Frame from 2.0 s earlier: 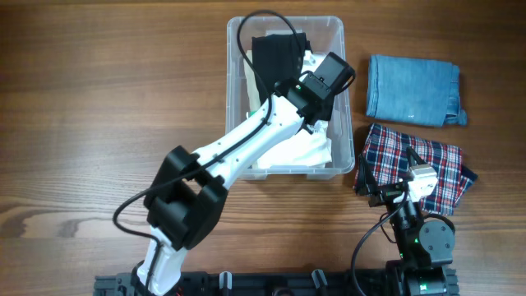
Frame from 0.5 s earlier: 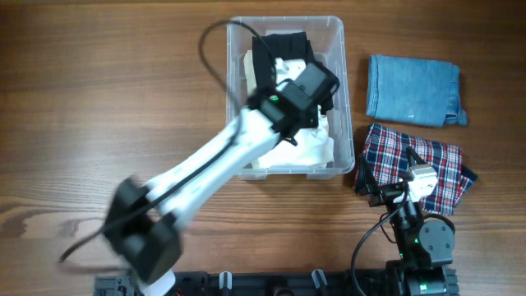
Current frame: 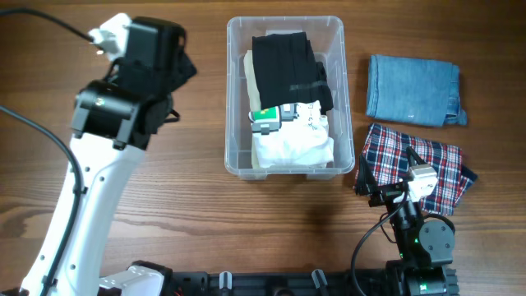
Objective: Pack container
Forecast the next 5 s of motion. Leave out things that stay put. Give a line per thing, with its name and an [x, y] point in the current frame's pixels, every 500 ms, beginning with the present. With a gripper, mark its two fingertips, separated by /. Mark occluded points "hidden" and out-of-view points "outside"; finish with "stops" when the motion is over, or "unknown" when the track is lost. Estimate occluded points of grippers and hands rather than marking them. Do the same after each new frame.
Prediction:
folded plaid shirt: [413, 169] [413, 169] [413, 169] [413, 169] [413, 169] [413, 169] [413, 169] [412, 169] [407, 173] [426, 149] [422, 64]
robot's left gripper: [129, 81]/[173, 54] [105, 84]/[146, 52] stops
robot's right gripper: [362, 155]/[406, 148] [360, 156]/[398, 151] [418, 138]/[465, 148] [433, 121]/[478, 145] [458, 134]/[494, 162] [462, 152]/[492, 184] [444, 162]/[468, 192] [435, 164]/[456, 194] [439, 175]/[440, 177] [469, 146]/[471, 150] [447, 54]/[449, 55]

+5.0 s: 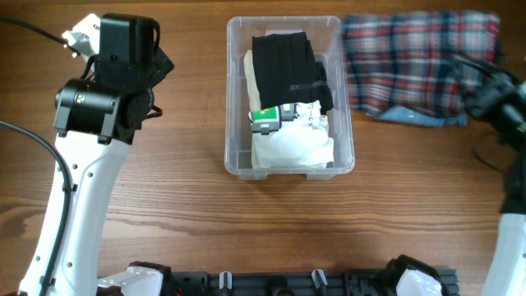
folded plaid shirt: [422, 64] [302, 49] [288, 50] [275, 51] [279, 57] [282, 59] [285, 62] stops
robot's right gripper: [447, 54]/[449, 55] [332, 27]/[336, 28] [304, 20]/[308, 22] [295, 34]/[298, 37] [313, 51]/[317, 53] [299, 44]/[336, 42] [316, 26]/[331, 23] [310, 64]/[312, 64] [355, 27]/[368, 28] [466, 65]/[502, 87] [426, 92]/[455, 108]

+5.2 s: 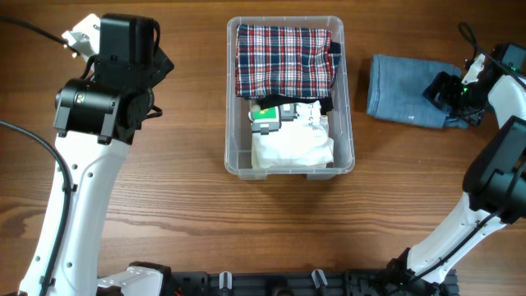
folded blue jeans: [415, 91] [417, 92] [417, 92] [416, 92] [413, 90] [411, 81] [400, 70] [362, 64] [324, 78] [287, 104] [275, 116]
robot's right gripper: [427, 94]/[457, 112] [430, 96]/[463, 115] [436, 99]/[470, 118] [431, 100]/[461, 120] [436, 103]/[443, 108] [429, 97]/[431, 98] [446, 67]/[449, 69] [433, 62]/[435, 63] [349, 90]/[353, 91] [317, 107]/[320, 108] [299, 119]/[305, 121]

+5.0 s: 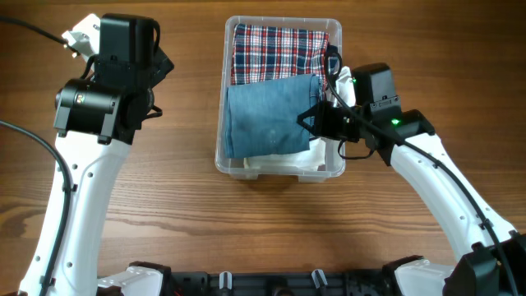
robot's right gripper: [299, 119]/[305, 121] [299, 128]/[321, 128] [331, 97]/[335, 96] [303, 87]/[303, 87] [301, 110]/[302, 110] [338, 123]/[339, 123] [421, 262]/[438, 247] outside/[457, 263] outside/[453, 266] [416, 251]/[439, 234] [436, 232]/[429, 248]

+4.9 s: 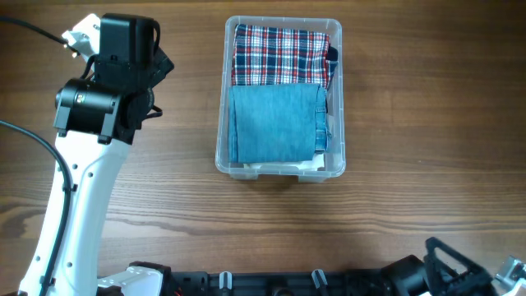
robot's left gripper: [104, 84]/[146, 52] [104, 84]/[146, 52] [104, 84]/[146, 52] [104, 84]/[146, 52] [104, 84]/[146, 52] [105, 84]/[146, 52] [85, 150]/[127, 116] [107, 188]/[135, 162] [127, 155]/[159, 146] [136, 158]/[178, 156] [132, 156]/[177, 157]
robot's right gripper: [428, 237]/[426, 253] [397, 165]/[401, 164] [345, 159]/[373, 151] [350, 160]/[391, 148] [369, 153]/[412, 148] stops

